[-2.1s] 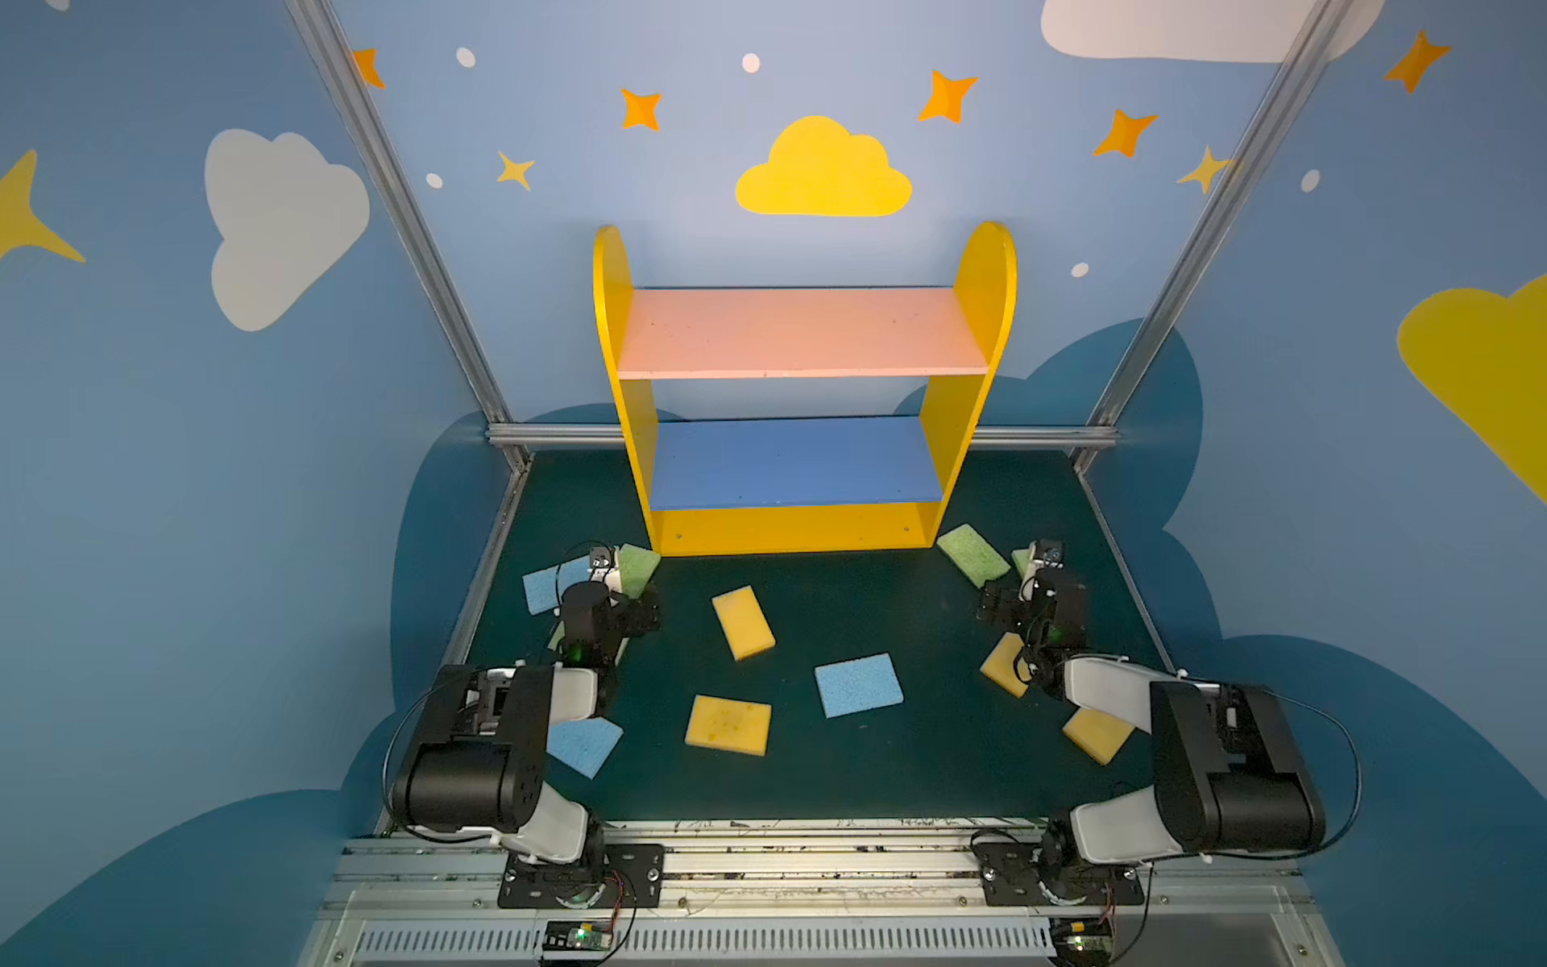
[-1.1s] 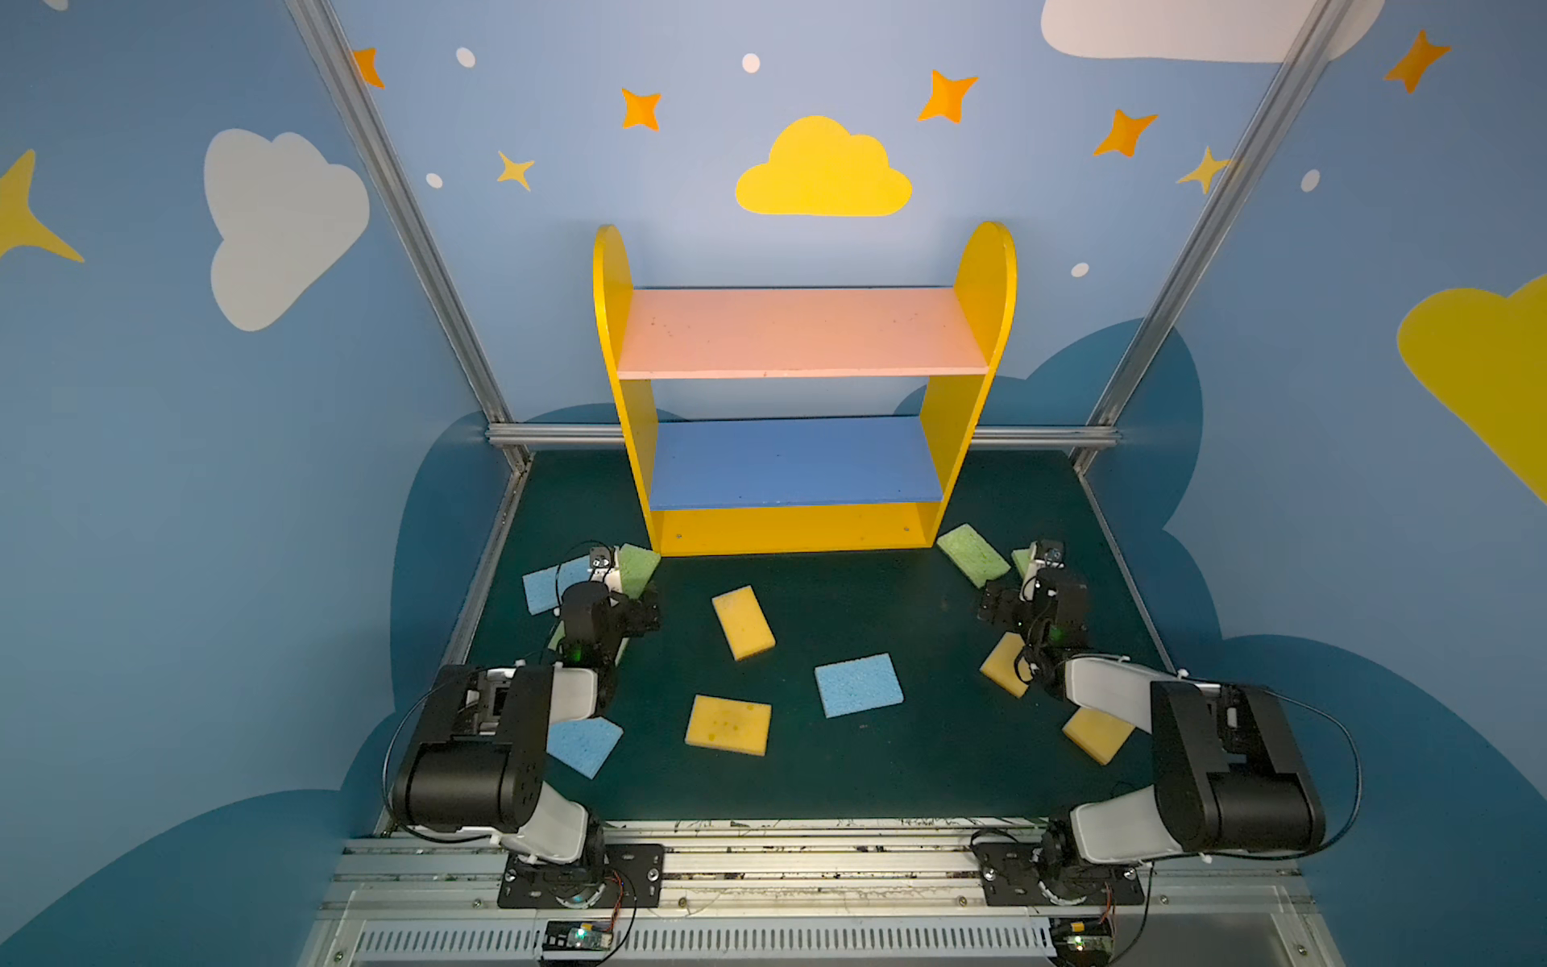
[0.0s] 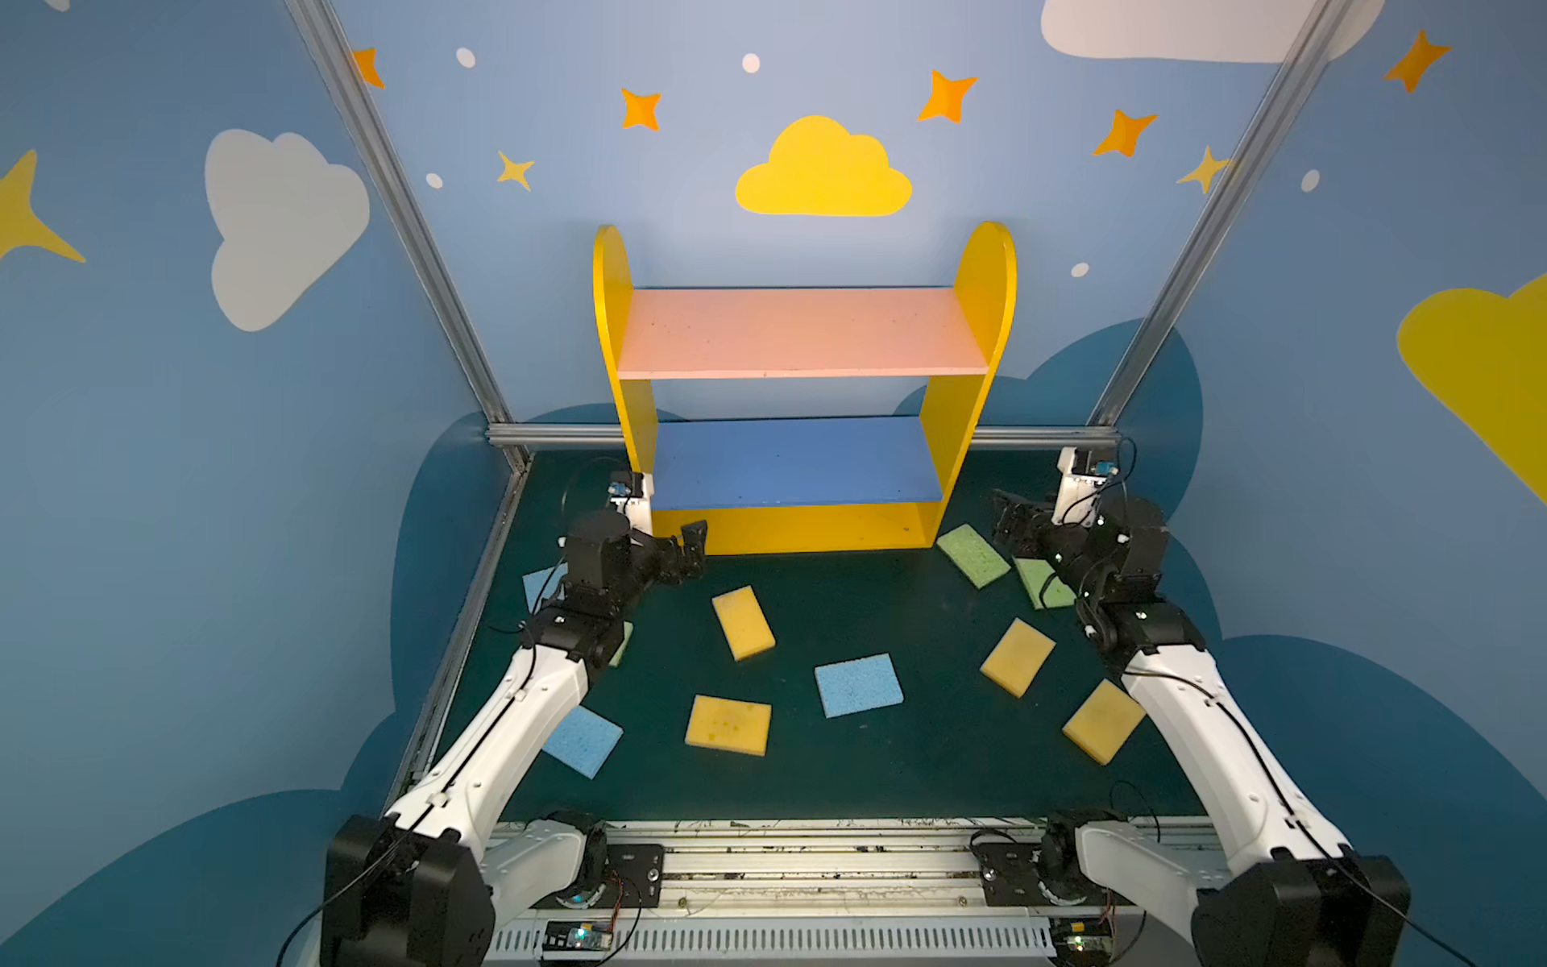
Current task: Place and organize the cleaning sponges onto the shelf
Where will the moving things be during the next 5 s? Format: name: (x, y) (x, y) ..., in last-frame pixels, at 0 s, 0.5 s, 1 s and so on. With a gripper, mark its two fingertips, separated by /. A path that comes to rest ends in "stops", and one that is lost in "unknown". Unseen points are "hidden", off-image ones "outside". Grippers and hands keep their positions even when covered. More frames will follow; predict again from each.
yellow sponge: (745, 621) (745, 621) (745, 621) (745, 621) (746, 621) (751, 617) (763, 605) (775, 602) (778, 598) (778, 595) (778, 563)
robot's left gripper: (644, 524)/(704, 525) (673, 636)/(729, 627) (683, 660)/(719, 651) (695, 657)/(730, 648) (718, 641)/(743, 633) (730, 639)/(745, 633) (744, 631)/(747, 630) (764, 619)/(768, 618) (766, 615)/(769, 615) (763, 617)/(773, 615) (708, 612)/(761, 602)
robot's right gripper: (989, 496)/(1037, 500) (808, 616)/(835, 616) (770, 627)/(796, 631) (784, 640)/(811, 644) (803, 640)/(829, 645) (810, 641)/(836, 646) (808, 638)/(831, 643) (800, 626)/(816, 631) (798, 624)/(810, 628) (802, 624)/(803, 624) (806, 598)/(806, 598)

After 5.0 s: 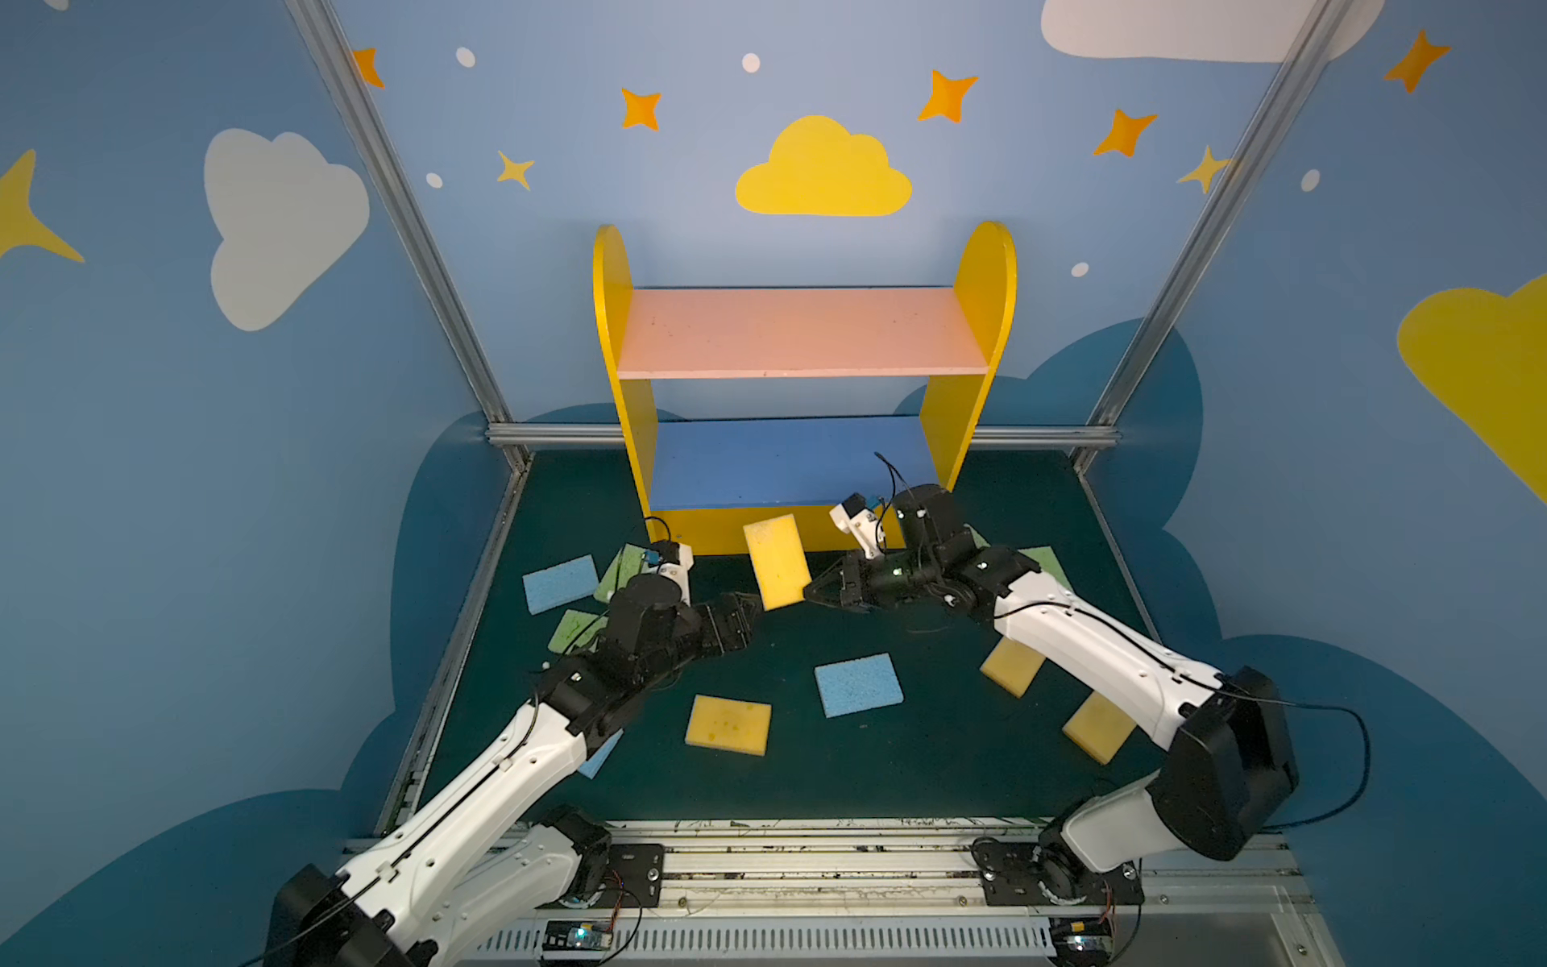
yellow sponge: (778, 561) (761, 421) (711, 354) (691, 326) (689, 328) (686, 336) (684, 341) hidden hidden (684, 341) (684, 341)
robot's left gripper: (703, 612)/(756, 601) (672, 619)/(727, 606) (667, 634)/(723, 622) (670, 641)/(724, 629) (669, 642)/(724, 630) (664, 641)/(719, 629) (656, 512)/(722, 503) (671, 382)/(746, 379) (651, 342)/(727, 343) (646, 356)/(718, 357) (652, 353)/(722, 355)
robot's right gripper: (805, 592)/(805, 592) (786, 461)/(786, 461) (728, 386)/(728, 386) (707, 369)/(707, 369) (710, 358)/(713, 360) (708, 353)/(720, 358) (741, 386)/(762, 389) (842, 470)/(875, 465) (862, 512)/(898, 508) stops

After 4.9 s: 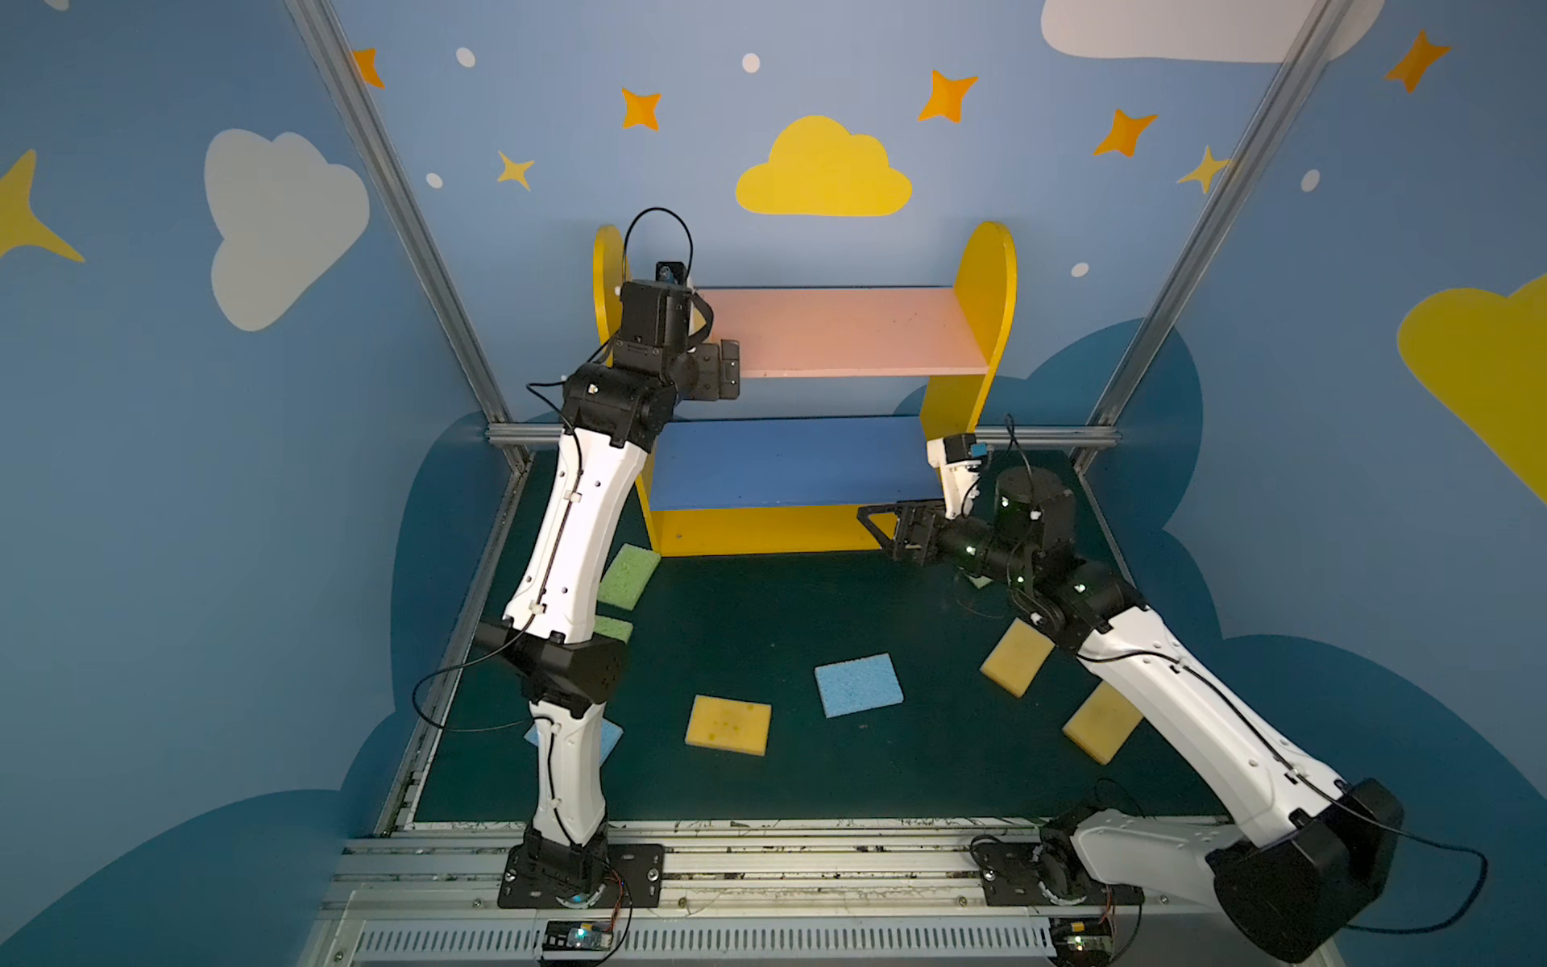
yellow sponge: (684, 341) (684, 341) (684, 341) (657, 341) stops
robot's left gripper: (653, 354)/(723, 356) (661, 352)/(710, 353) (657, 354)/(706, 355) (631, 358)/(682, 359) (615, 360)/(685, 361) (618, 363)/(691, 365) (615, 433)/(691, 434) (650, 625)/(711, 623) (668, 692)/(699, 689) (669, 706)/(700, 701) (654, 703)/(706, 696)
robot's right gripper: (862, 512)/(896, 507) (861, 512)/(895, 508) (859, 514)/(893, 510) (857, 516)/(890, 512) (855, 517)/(888, 513) (854, 517)/(886, 514) (841, 531)/(873, 527) (794, 663)/(823, 657) (764, 721)/(793, 712) (757, 727)/(782, 721) (771, 711)/(772, 711)

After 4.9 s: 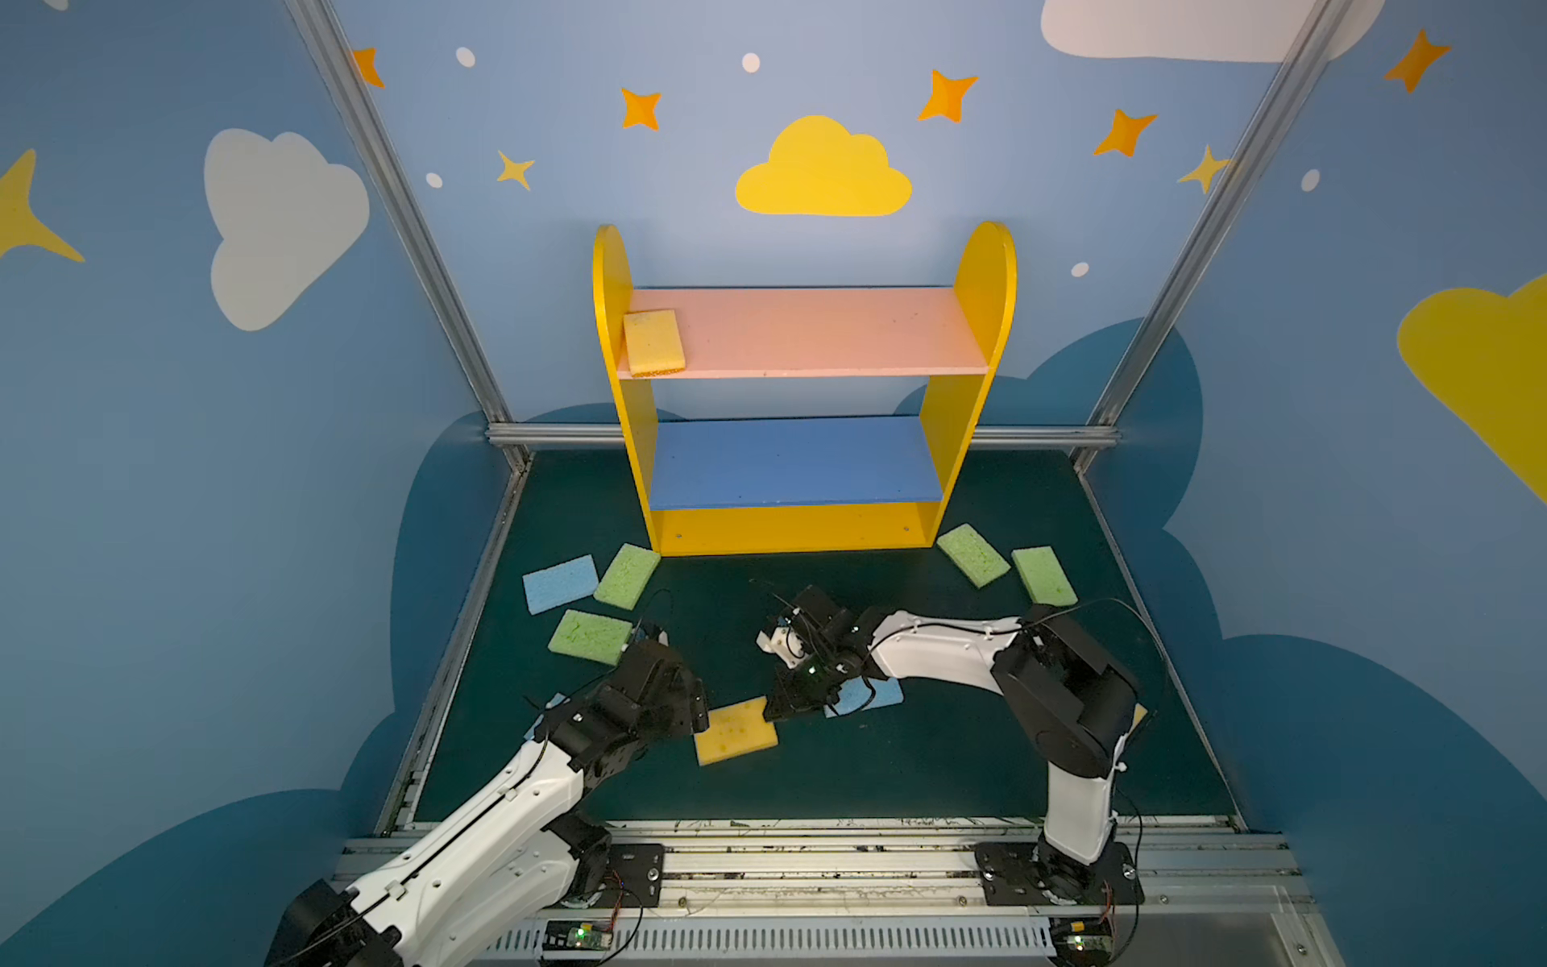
yellow sponge: (735, 730) (764, 679) (760, 667) (759, 662) (759, 662) (759, 662) (763, 669) stops
robot's left gripper: (656, 705)/(706, 698) (672, 677)/(727, 675) (700, 662)/(753, 671) (717, 631)/(759, 641) (724, 619)/(743, 621) (723, 631)/(738, 633) (717, 668)/(734, 670) (704, 662)/(758, 667) (727, 676)/(787, 685) (737, 684)/(797, 688) (739, 697)/(795, 698)
robot's right gripper: (767, 716)/(770, 716) (796, 669)/(798, 669) (786, 640)/(810, 634) (816, 631)/(828, 631) (808, 682)/(808, 682) (790, 699)/(790, 699) (795, 665)/(795, 665) (795, 652)/(807, 655) (829, 633)/(860, 641) (851, 635)/(883, 646) (850, 633)/(881, 644)

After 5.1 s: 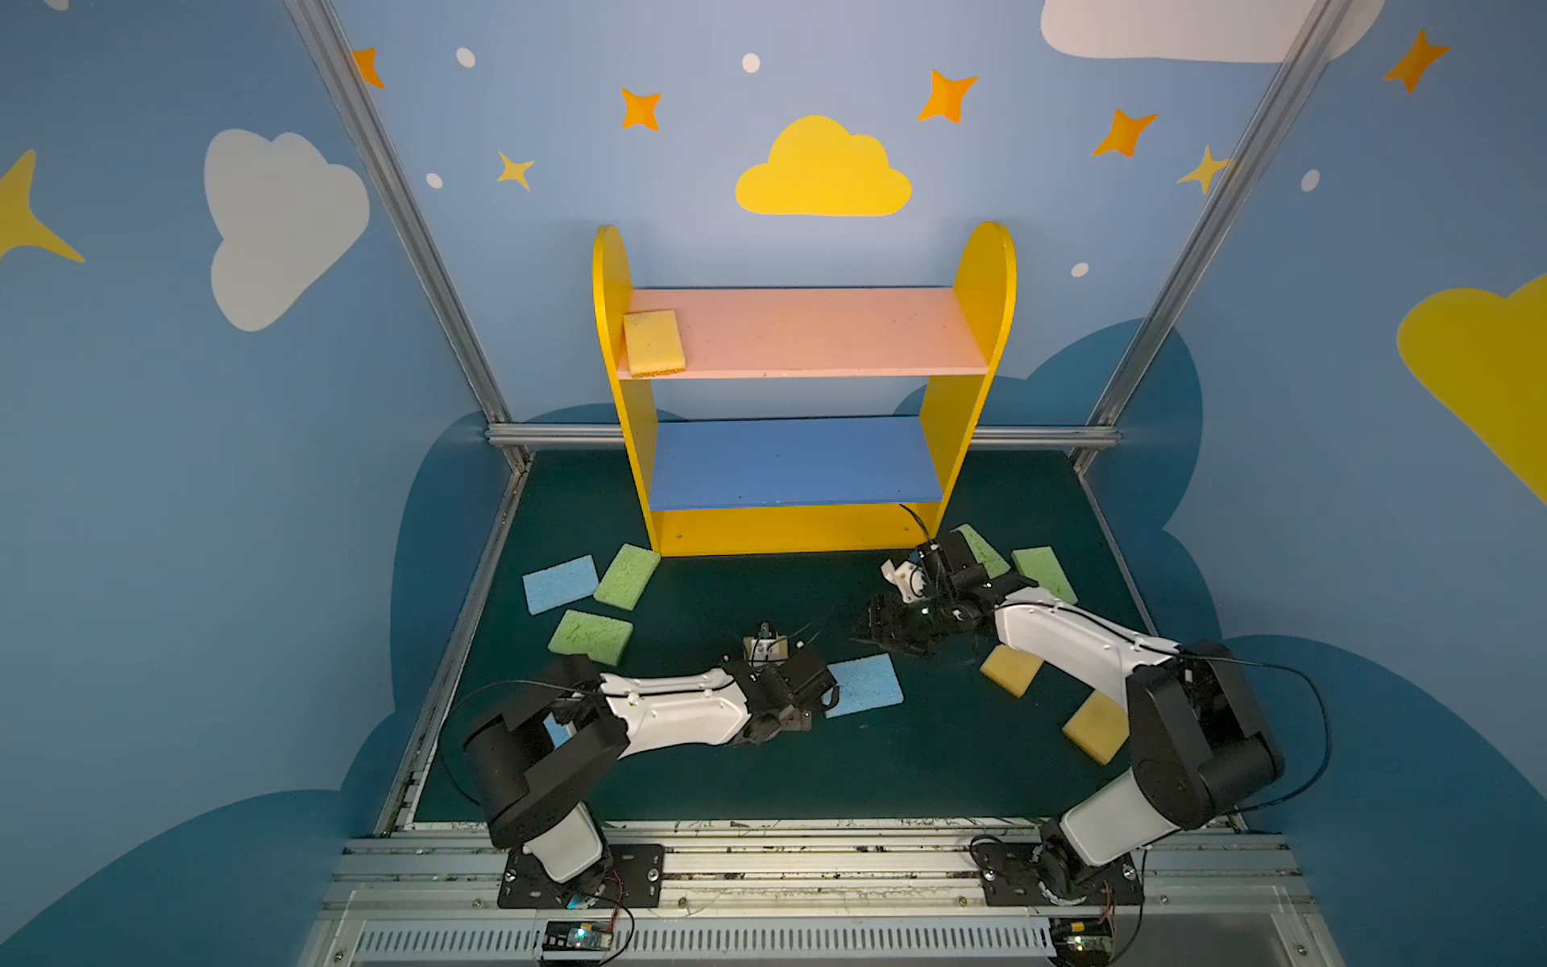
yellow sponge: (766, 674) (767, 650) (773, 529) (761, 317) (735, 317) (736, 334) stops
robot's left gripper: (741, 697)/(793, 698) (749, 695)/(785, 696) (747, 558)/(790, 561) (728, 359)/(777, 360) (711, 354)/(753, 351) (701, 354)/(758, 350) (699, 360)/(769, 355) (663, 382)/(743, 382) (661, 566)/(726, 562) (665, 622)/(725, 617) (679, 654)/(737, 652)
robot's right gripper: (850, 633)/(880, 643) (850, 633)/(879, 643) (849, 633)/(878, 644) (848, 633)/(877, 643) (846, 633)/(875, 644) (842, 639)/(871, 649) (844, 634)/(873, 643) (861, 553)/(861, 553) (829, 405)/(829, 405) (806, 371)/(806, 371) (780, 361)/(780, 361)

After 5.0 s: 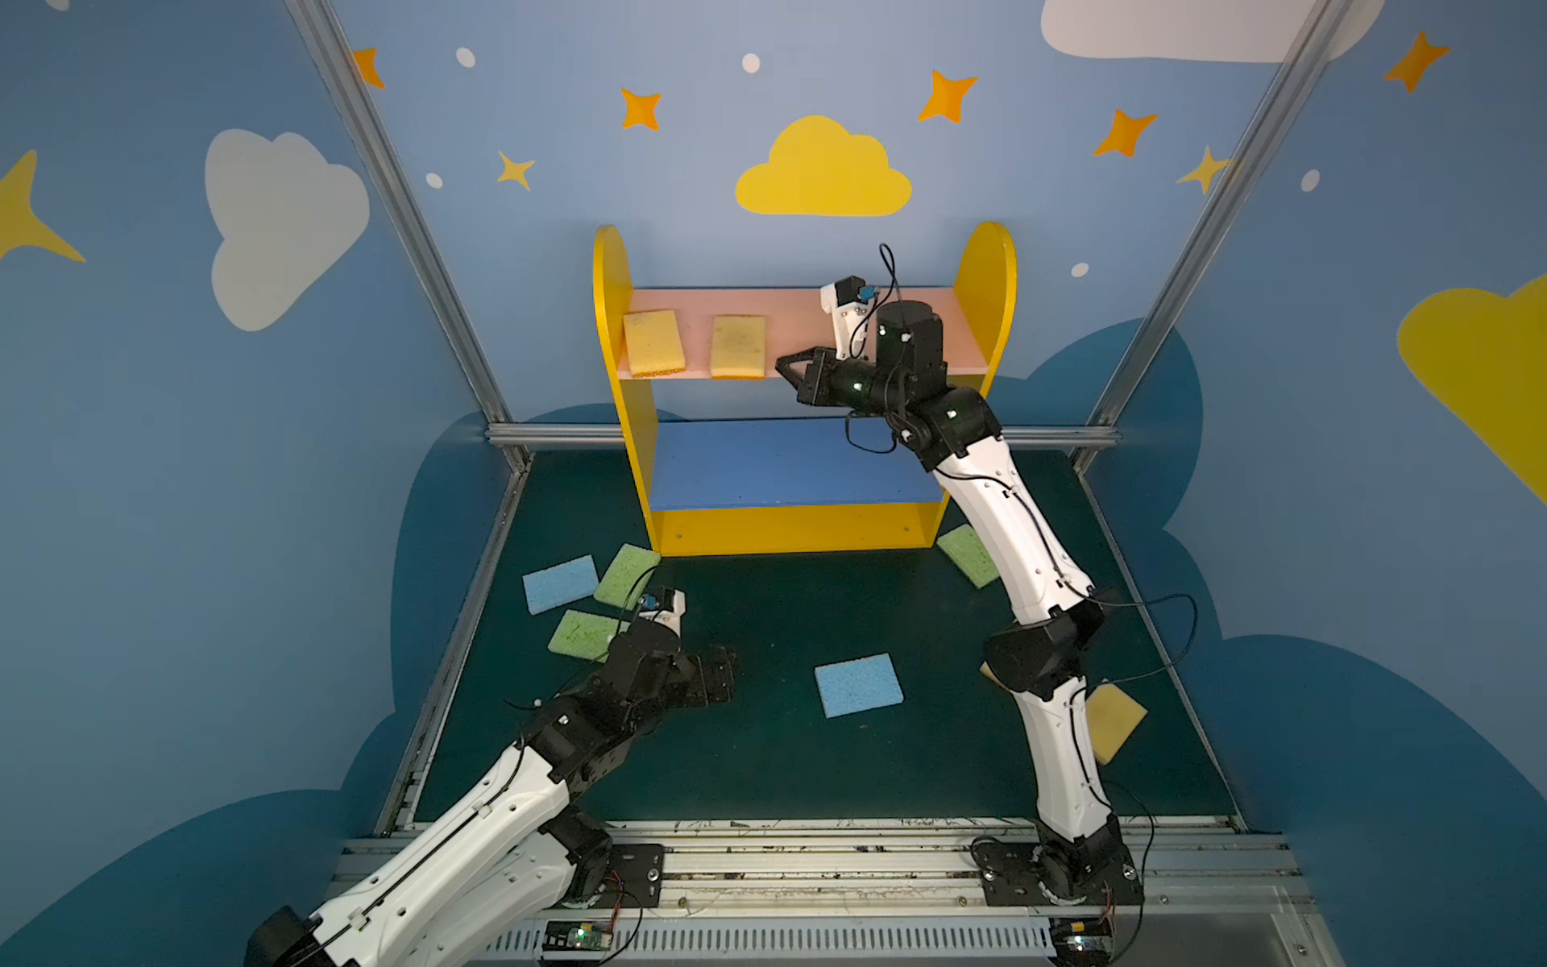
yellow sponge: (653, 343) (653, 343) (653, 343) (653, 343) (653, 343) (653, 345) (659, 361) (667, 385) stops
yellow sponge: (737, 346) (732, 346) (730, 346) (730, 346) (729, 346) (729, 347) (737, 359) (750, 377) stops
robot's left gripper: (679, 654)/(737, 652) (668, 653)/(727, 650) (612, 568)/(671, 548) (592, 455)/(651, 442) (612, 421)/(642, 417) (626, 417)/(638, 415) (634, 440)/(646, 438) (644, 471)/(656, 468) (652, 502)/(714, 493) (681, 559)/(741, 558) (677, 590)/(737, 594)
robot's right gripper: (780, 361)/(780, 361) (760, 358)/(760, 358) (786, 387)/(796, 388) (846, 434)/(859, 433) (859, 450)/(872, 448) (859, 450)/(874, 449) (863, 439)/(880, 440) (863, 412)/(868, 412) (833, 390)/(833, 390) (790, 386)/(790, 386) (776, 378)/(776, 378)

